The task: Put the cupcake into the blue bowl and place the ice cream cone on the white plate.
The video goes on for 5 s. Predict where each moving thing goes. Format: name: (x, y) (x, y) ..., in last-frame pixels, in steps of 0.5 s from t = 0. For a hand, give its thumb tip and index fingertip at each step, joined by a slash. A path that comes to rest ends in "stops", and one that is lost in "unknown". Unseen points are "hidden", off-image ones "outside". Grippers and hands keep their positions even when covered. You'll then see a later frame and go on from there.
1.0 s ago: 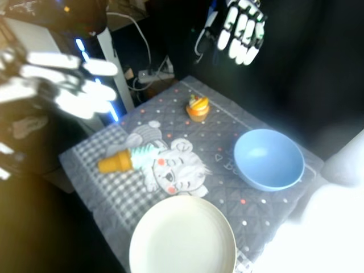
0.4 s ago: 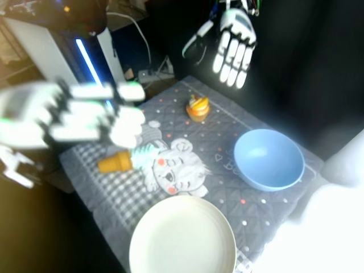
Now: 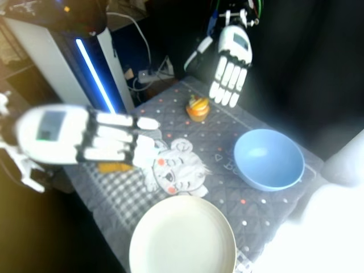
orange-topped cupcake: (198, 108) (198, 108) (198, 108) (198, 108) (197, 107) (200, 105) (217, 101) (247, 111) (265, 133) (265, 148) (264, 160)
mint ice cream cone: (129, 159) (129, 159) (129, 159) (129, 159) (129, 158) (130, 157) (137, 159) (157, 177) (179, 198) (183, 210) (184, 219)
left robot hand: (117, 136)/(159, 125) (121, 139)/(161, 134) (121, 146)/(159, 151) (123, 150)/(152, 155) (126, 153)/(148, 158) (128, 153)/(147, 158) (132, 154)/(152, 160) (148, 171)/(172, 184) (163, 191)/(193, 214) (166, 199)/(199, 228) (168, 204)/(207, 238)
right robot hand: (185, 71)/(212, 97) (181, 78)/(199, 110) (179, 83)/(192, 117) (181, 85)/(193, 118) (186, 93)/(191, 114) (192, 95)/(194, 110) (206, 92)/(213, 104) (233, 104)/(249, 115) (249, 123)/(272, 141) (253, 131)/(278, 154) (254, 136)/(283, 164)

